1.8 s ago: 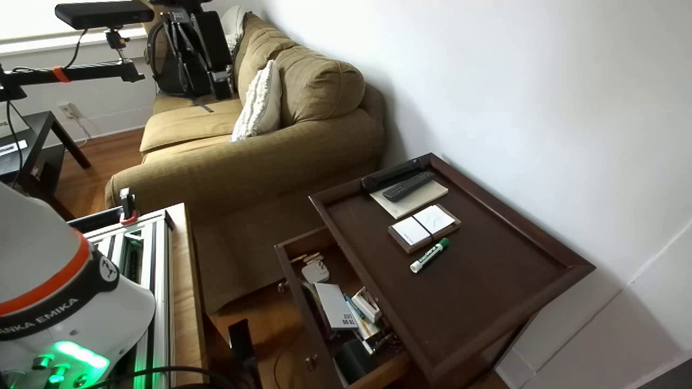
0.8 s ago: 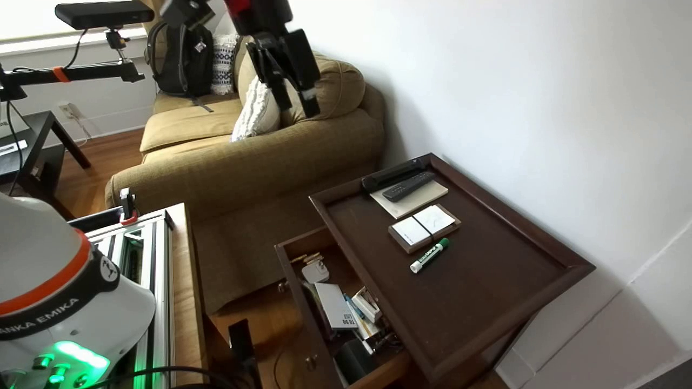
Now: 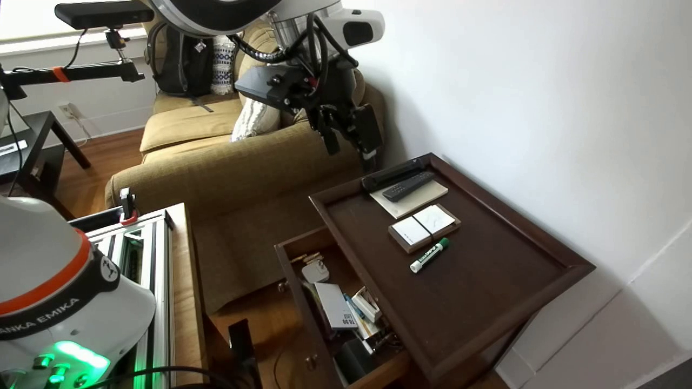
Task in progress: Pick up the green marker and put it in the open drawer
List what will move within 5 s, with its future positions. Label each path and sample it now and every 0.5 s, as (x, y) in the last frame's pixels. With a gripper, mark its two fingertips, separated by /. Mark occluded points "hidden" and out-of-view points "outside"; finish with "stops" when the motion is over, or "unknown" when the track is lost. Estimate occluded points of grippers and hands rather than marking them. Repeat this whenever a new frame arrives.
green marker: (429, 255) (429, 255) (429, 255) (429, 255) (429, 255) (429, 255) (430, 255) (431, 255) (426, 253) (412, 247) (389, 248)
gripper: (369, 169)/(337, 154) (376, 180)/(344, 163) (398, 225)/(366, 201) (402, 225)/(371, 202) (412, 246)/(382, 219) (428, 272)/(399, 243) (446, 275)/(418, 249) (441, 268)/(428, 256) (430, 265)/(424, 259) (412, 256)/(407, 250) (386, 253)/(383, 246)

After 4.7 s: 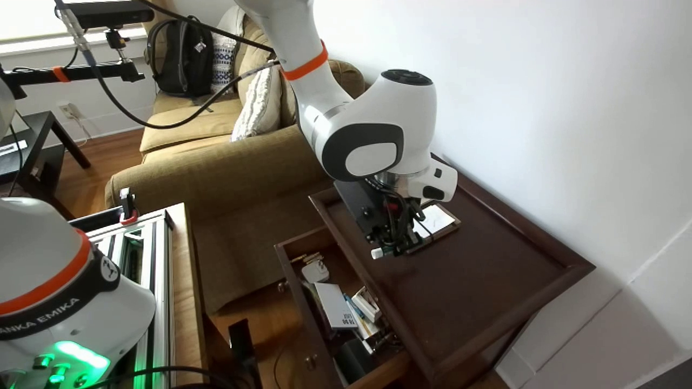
green marker: (401, 245) (380, 250) (378, 250) (365, 267) (351, 284) (339, 301) (346, 306) (351, 309) stops
gripper: (399, 254)/(394, 247) (377, 254)/(376, 247) (375, 255)/(375, 248) (357, 275)/(361, 268) (333, 282)/(339, 277) (330, 297)/(337, 292) (321, 309)/(340, 300) (305, 316)/(341, 298) (325, 309)/(354, 281) (342, 283)/(355, 251) (342, 267)/(343, 234)

